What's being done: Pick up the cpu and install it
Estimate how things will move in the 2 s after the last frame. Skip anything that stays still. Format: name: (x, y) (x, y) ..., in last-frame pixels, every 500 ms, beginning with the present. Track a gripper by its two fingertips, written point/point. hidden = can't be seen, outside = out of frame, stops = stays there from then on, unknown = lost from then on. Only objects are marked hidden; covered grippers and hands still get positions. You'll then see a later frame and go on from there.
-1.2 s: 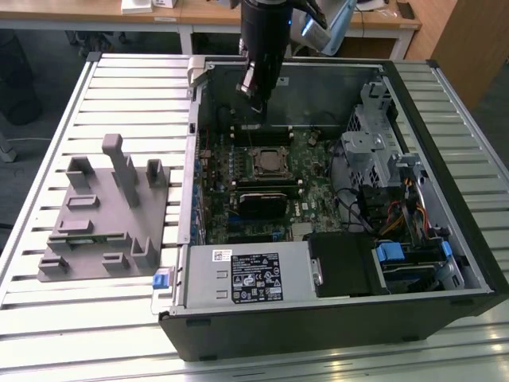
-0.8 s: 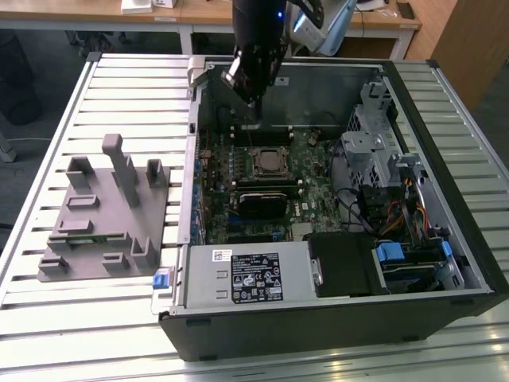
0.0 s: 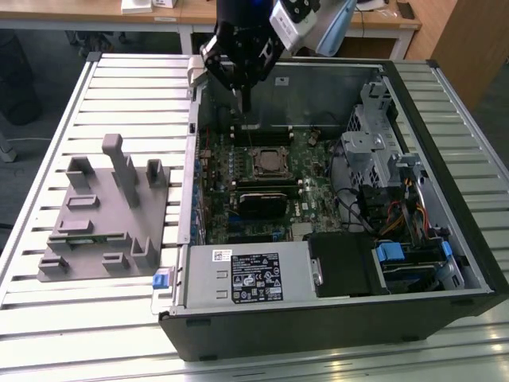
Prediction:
black robot gripper: (243, 111)/(247, 112) (240, 110)/(245, 110) (237, 108)/(242, 108) (234, 106)/(239, 106) (232, 104)/(236, 104)

